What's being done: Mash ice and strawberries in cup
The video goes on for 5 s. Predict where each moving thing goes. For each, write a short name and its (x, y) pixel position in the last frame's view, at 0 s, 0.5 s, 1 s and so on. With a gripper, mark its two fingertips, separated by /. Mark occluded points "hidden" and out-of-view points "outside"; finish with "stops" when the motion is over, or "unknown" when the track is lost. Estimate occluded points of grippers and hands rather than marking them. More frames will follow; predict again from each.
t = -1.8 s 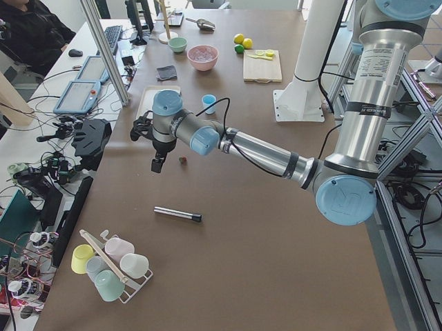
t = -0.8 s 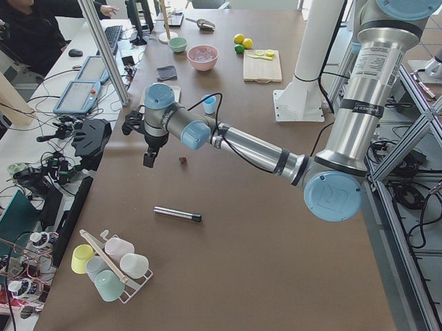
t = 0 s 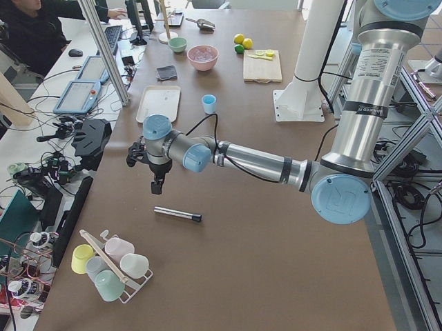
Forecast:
robot's left gripper: (159, 192)/(166, 172) (162, 200)/(168, 180) (161, 194)/(167, 174) (158, 190)/(164, 171) (153, 186)/(160, 167) (151, 185)/(158, 166) stops
robot's right gripper: (206, 0)/outside (198, 6)/(196, 2) (194, 33)/(193, 27) (200, 52)/(199, 45) (204, 58)/(204, 53) (205, 61)/(204, 57) (206, 62)/(205, 58) (207, 62)/(206, 58) (207, 63)/(207, 59) stops

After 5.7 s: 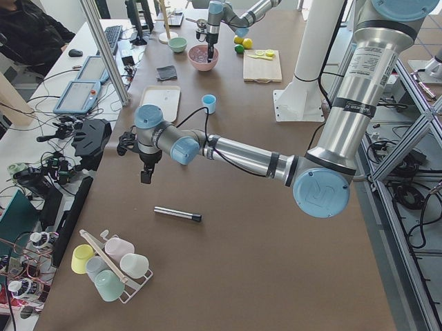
clear ice cube: hidden hidden (202, 50) (201, 59) (199, 75) (198, 91) (202, 92) (205, 93) (206, 94) hidden hidden
robot's left gripper: (148, 182)/(155, 164) (148, 181)/(155, 163) (147, 180)/(155, 162) (148, 177)/(155, 159) (149, 176)/(156, 158) (149, 175)/(156, 157) (150, 174)/(157, 156) (149, 172)/(156, 154) stops
robot's right gripper: (208, 64)/(208, 62) (208, 63)/(208, 61) (203, 54)/(203, 52) (196, 55)/(196, 53) (194, 78)/(194, 76) (196, 94)/(196, 91) (201, 93)/(201, 90) (205, 95)/(204, 92) (204, 95)/(204, 92) (204, 95)/(203, 92) (200, 92)/(200, 85)

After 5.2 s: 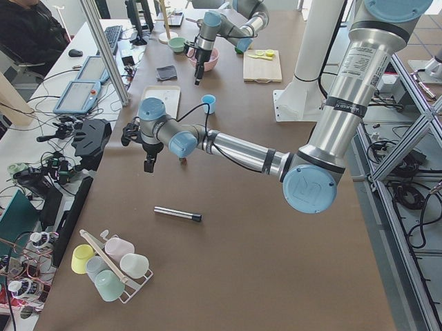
robot's right gripper: (197, 87)/(196, 80) (191, 56)/(189, 50) (197, 39)/(192, 33) (201, 48)/(197, 42) (203, 55)/(200, 49) (203, 56)/(200, 51) (204, 56)/(201, 51) (204, 56)/(201, 51) (206, 58)/(203, 52) stops

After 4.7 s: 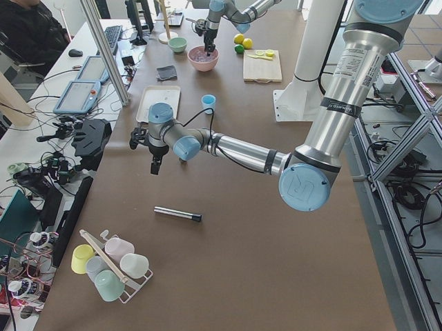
clear ice cube: (208, 56) (208, 56) (208, 56) (207, 55) (207, 54) (205, 54) (201, 55) (202, 67) (206, 84) (208, 91) (207, 95)
robot's right gripper: (208, 57)/(205, 52) (208, 57)/(205, 53) (208, 58)/(206, 54) (207, 58)/(206, 55) (207, 57)/(206, 55) (204, 52)/(203, 50) (198, 53)/(197, 50) (202, 74)/(202, 72) (208, 88)/(208, 85) (207, 93)/(207, 90) (206, 96)/(206, 93)

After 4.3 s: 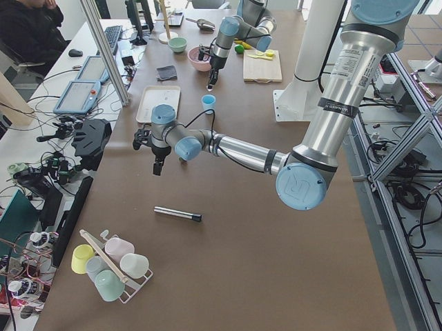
robot's right gripper: (207, 92)/(207, 89) (206, 95)/(206, 92) (206, 97)/(206, 94) (205, 99)/(205, 91) (206, 81)/(202, 71) (208, 57)/(201, 49) (207, 50)/(196, 43) (210, 51)/(200, 46) (210, 54)/(201, 48) stops

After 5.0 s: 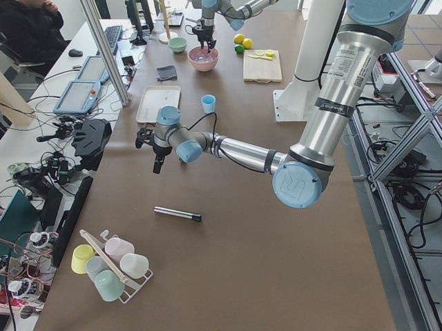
robot's right gripper: (208, 54)/(202, 50) (209, 53)/(202, 49) (211, 54)/(203, 50) (211, 56)/(203, 51) (212, 56)/(203, 51) (213, 55)/(204, 50) (212, 55)/(205, 51) (210, 54)/(207, 52) (210, 52)/(207, 50) (205, 52)/(202, 50) (202, 68)/(200, 66)

